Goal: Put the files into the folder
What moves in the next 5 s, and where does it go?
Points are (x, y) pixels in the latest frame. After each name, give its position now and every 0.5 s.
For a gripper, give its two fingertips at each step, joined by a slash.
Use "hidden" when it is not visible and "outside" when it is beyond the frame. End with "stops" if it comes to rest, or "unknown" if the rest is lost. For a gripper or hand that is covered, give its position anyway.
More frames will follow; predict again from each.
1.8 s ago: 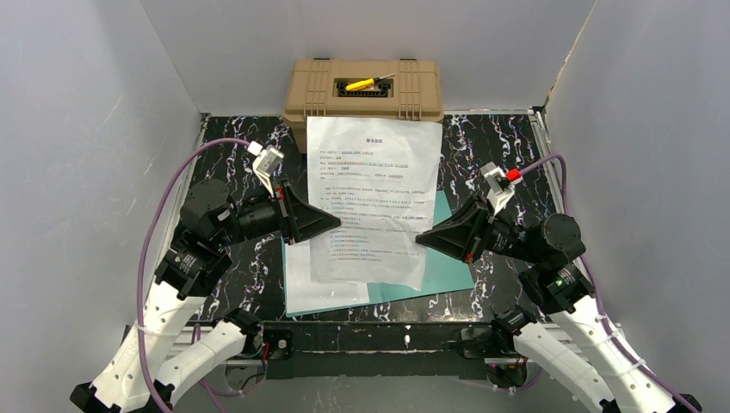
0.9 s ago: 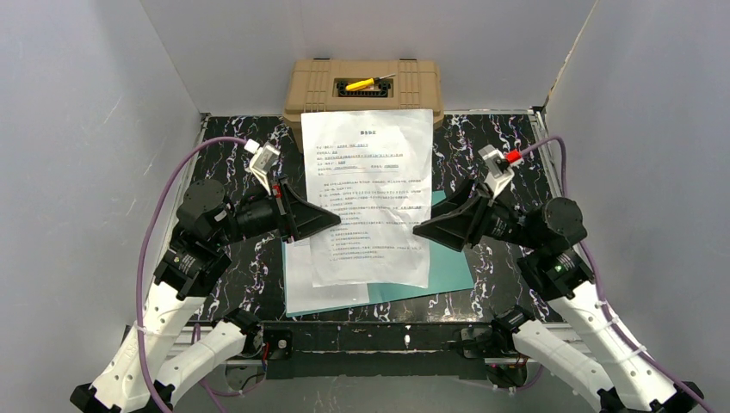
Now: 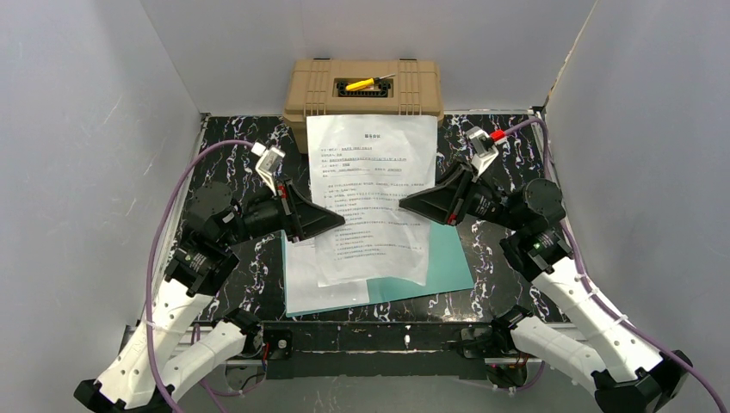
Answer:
printed white paper sheet: (372, 199) (373, 199) (388, 207) (409, 219) (422, 229) (418, 234) (415, 232) (414, 235) (413, 237) (415, 239) (418, 241)
robot's left gripper: (344, 216)/(344, 217) (346, 216)/(346, 216) (321, 212)/(340, 219) (308, 238)/(337, 239) (311, 248)/(339, 248) (313, 251)/(340, 250) stops
robot's right gripper: (400, 199)/(399, 197) (397, 194)/(397, 194) (399, 197)/(399, 197) (412, 216)/(412, 216) (429, 221)/(429, 221) (425, 220)/(425, 220) (422, 216)/(422, 216) (421, 218)/(421, 218) (422, 221)/(422, 221) (422, 224)/(432, 229) (436, 219)/(456, 224)

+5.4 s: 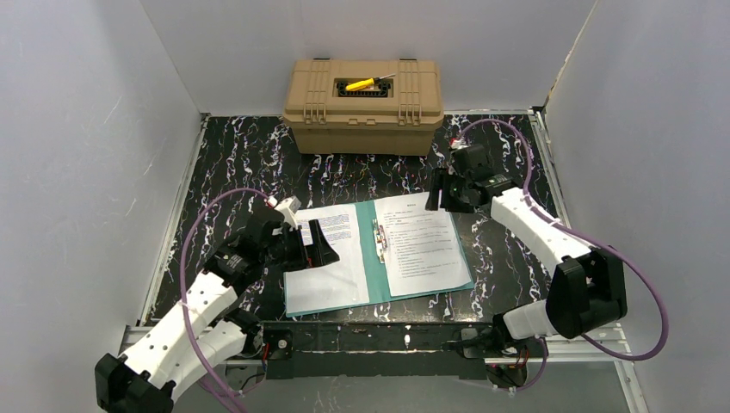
robot's left gripper: (309, 260)/(337, 259) (310, 277)/(340, 276) (309, 282)/(340, 281) (309, 284)/(340, 283) (310, 283)/(341, 282) (315, 283)/(345, 279) (321, 279)/(351, 274) (322, 278)/(352, 272) (321, 278)/(351, 273) (303, 283)/(335, 282) (294, 287)/(328, 289)
robot's right gripper: (427, 207)/(448, 209) (391, 225)/(405, 224) (382, 233)/(390, 233) (381, 234)/(386, 234) (382, 235)/(383, 235) (381, 236)/(382, 236) (383, 243)/(384, 243) (382, 244)/(388, 243) (375, 231)/(381, 230) (370, 241)/(375, 240) (363, 244)/(367, 243)

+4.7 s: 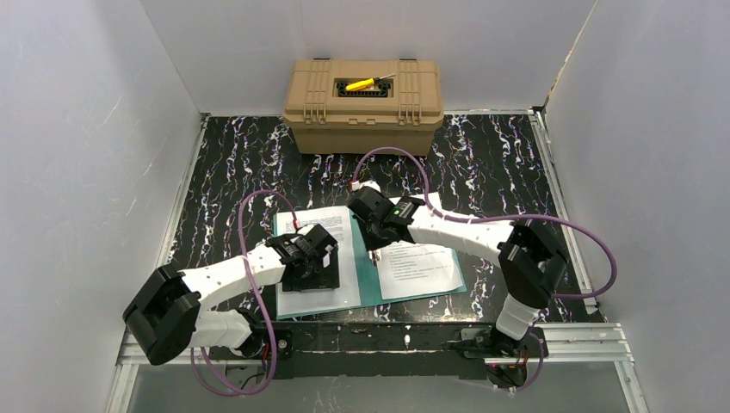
robot's right gripper: (367, 245)/(372, 244) (364, 247)/(368, 246) (366, 249)/(368, 248) (373, 257)/(373, 257) (378, 265)/(378, 265) (375, 265)/(375, 265) (377, 261)/(377, 261) (374, 252)/(382, 249) (372, 252)/(379, 250) stops

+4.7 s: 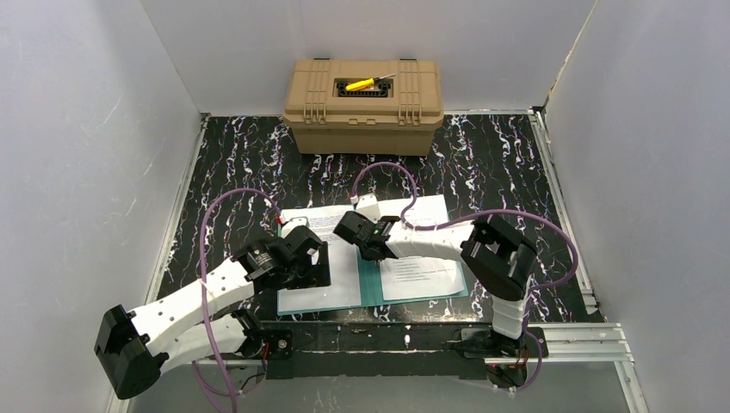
printed white paper sheet: (417, 248) (417, 246) (416, 244) (417, 244) (424, 246) (436, 240) (448, 232) (450, 232) (447, 234) (434, 242) (402, 259)
teal folder with metal clip: (370, 254) (369, 253) (369, 252) (371, 253) (377, 256) (388, 248) (397, 239) (396, 239) (392, 241) (383, 246) (364, 256)
robot's left gripper: (290, 280)/(325, 281) (290, 280)/(325, 281) (290, 280)/(325, 281) (290, 280)/(325, 281) (286, 281)/(322, 281) (283, 273)/(319, 271) (286, 274)/(317, 267) (305, 274)/(327, 265) (321, 270)/(324, 269) (314, 265)/(315, 264) (301, 267)/(303, 267)
robot's right gripper: (373, 249)/(377, 248) (371, 247)/(377, 245) (370, 244)/(376, 243) (373, 244)/(373, 244) (382, 246)/(382, 246) (394, 234)/(394, 234) (412, 222)/(412, 222) (412, 222)/(412, 222) (412, 223)/(412, 223) (399, 234)/(405, 233) (393, 230)/(420, 227)

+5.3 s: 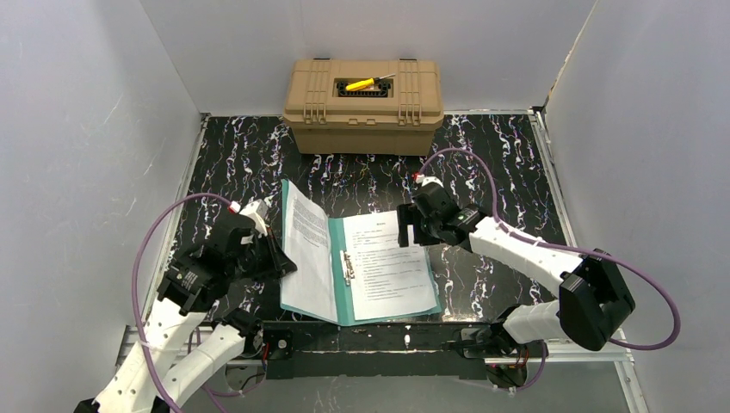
printed white paper sheet: (388, 266) (376, 266) (372, 264) (367, 264) hidden hidden hidden hidden hidden hidden hidden
teal folder with metal clip: (356, 260) (349, 260) (350, 257) (352, 256) (360, 261) (365, 265) (365, 265) (365, 265) (365, 265) (364, 251) (365, 242)
robot's left gripper: (293, 266)/(294, 266) (287, 259)/(289, 259) (295, 247)/(309, 247) (326, 238)/(347, 237) (359, 246)/(384, 246) (360, 248)/(388, 249) (308, 255)/(343, 254) (304, 276)/(336, 269) (314, 271)/(344, 263) (319, 254)/(348, 246) (317, 240)/(346, 231)
robot's right gripper: (400, 240)/(428, 237) (395, 258)/(422, 257) (386, 257)/(411, 259) (385, 257)/(409, 260) (415, 241)/(443, 246) (429, 231)/(459, 235) (411, 245)/(438, 245) (397, 263)/(422, 264) (387, 257)/(410, 260) (383, 241)/(407, 246) (392, 232)/(417, 236)

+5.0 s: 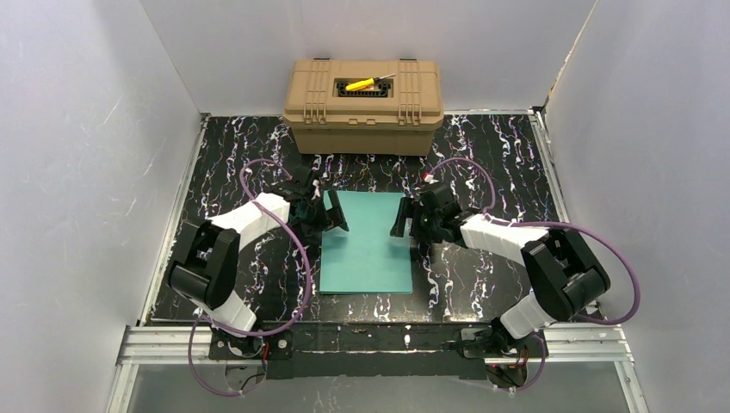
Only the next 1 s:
robot's left gripper: (317, 240)/(346, 231) (292, 218)/(326, 214) (261, 226)/(297, 228)
robot's right gripper: (392, 232)/(418, 236) (414, 203)/(444, 206) (446, 204)/(479, 206)

